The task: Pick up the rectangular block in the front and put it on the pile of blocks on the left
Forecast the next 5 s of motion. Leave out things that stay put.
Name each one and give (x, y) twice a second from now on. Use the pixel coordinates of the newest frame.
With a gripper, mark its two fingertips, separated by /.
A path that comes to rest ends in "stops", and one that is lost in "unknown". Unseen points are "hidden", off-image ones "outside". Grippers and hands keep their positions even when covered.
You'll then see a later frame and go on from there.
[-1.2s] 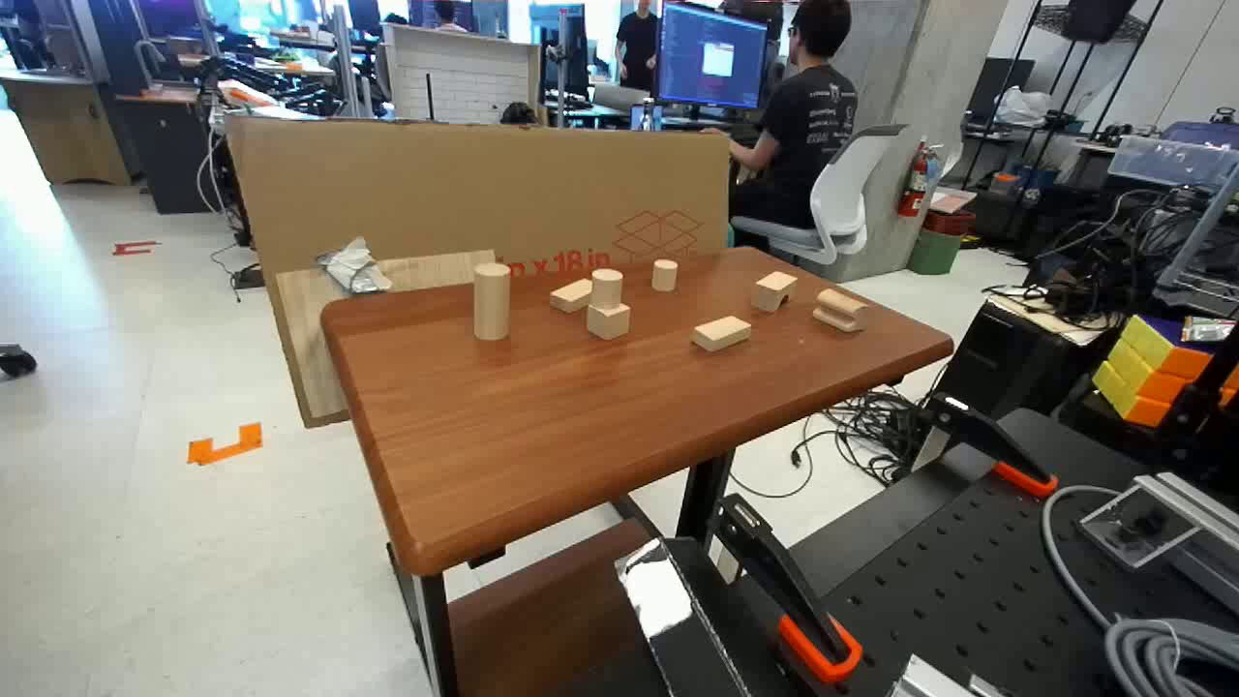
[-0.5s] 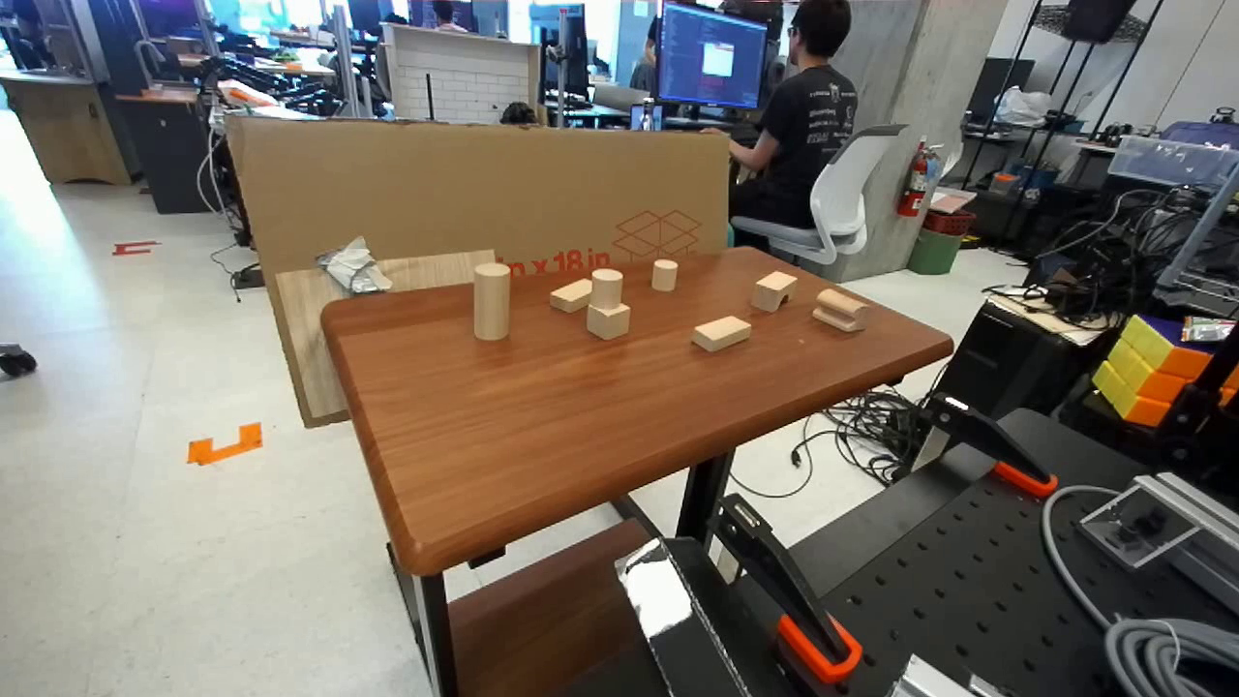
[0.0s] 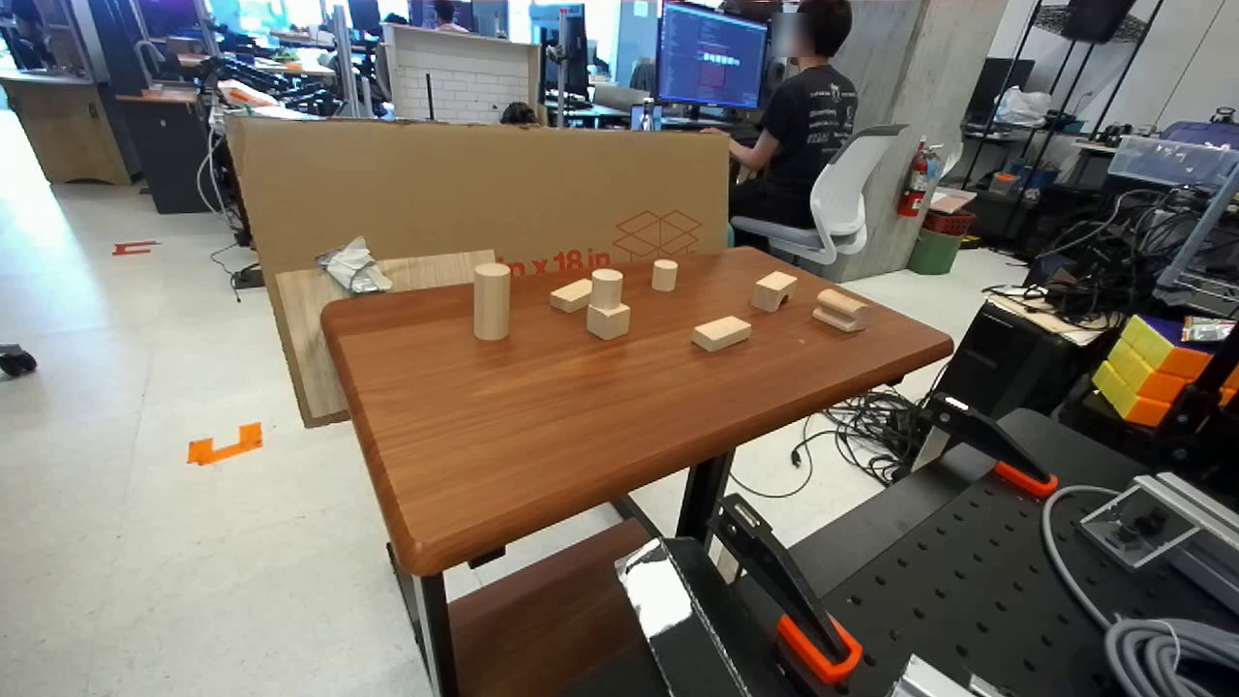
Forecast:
rectangular wooden block: (722, 333) (722, 333) (722, 333) (722, 333) (722, 333) (722, 333) (726, 329) (710, 286) (652, 242) (629, 229) (610, 252)
gripper: (1094, 31)/outside (976, 92)/(889, 64) (859, 204)/(790, 218) (804, 265)/(742, 283) (774, 296)/(715, 315) (751, 321)/(694, 342) (740, 327)/(702, 342) (726, 287)/(686, 300) (668, 243)/(623, 254) (642, 229)/(595, 240) (627, 252)/(581, 265)

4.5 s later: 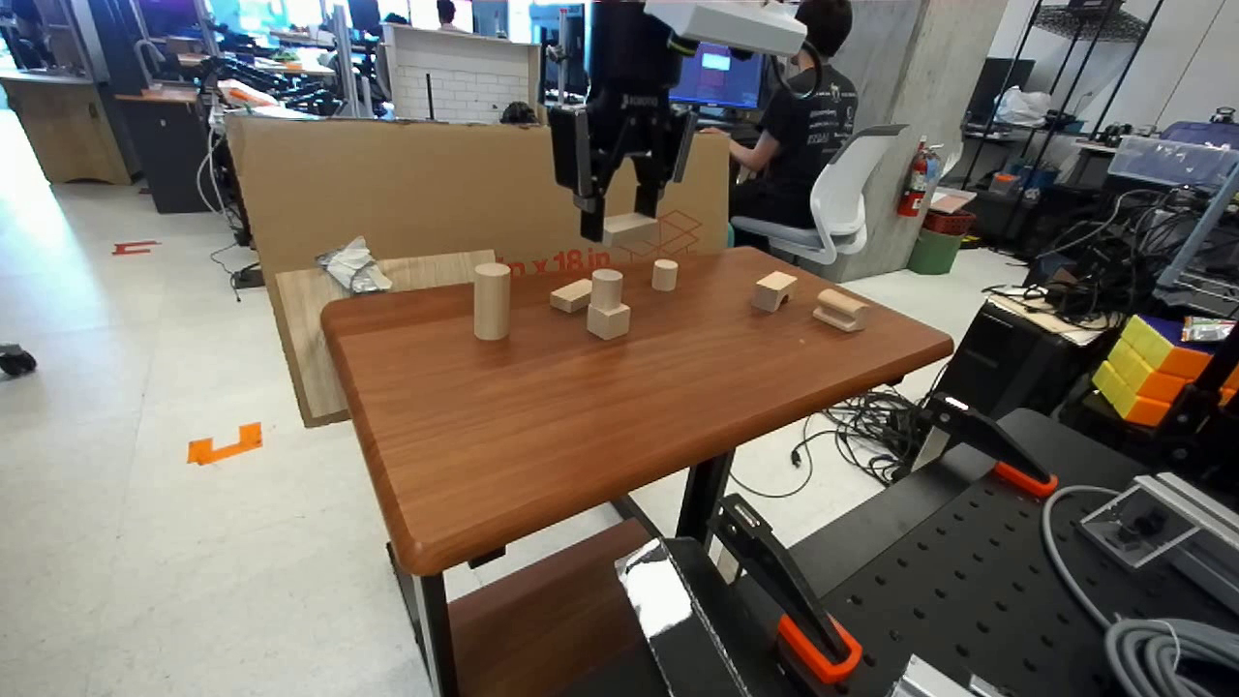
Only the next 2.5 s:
rectangular wooden block: (627, 228) (609, 254) (608, 260) stops
gripper: (641, 229)/(595, 240) (625, 254)/(579, 267) (615, 267)/(569, 281) (623, 266)/(577, 279) (627, 262)/(577, 276) (645, 240)/(578, 257)

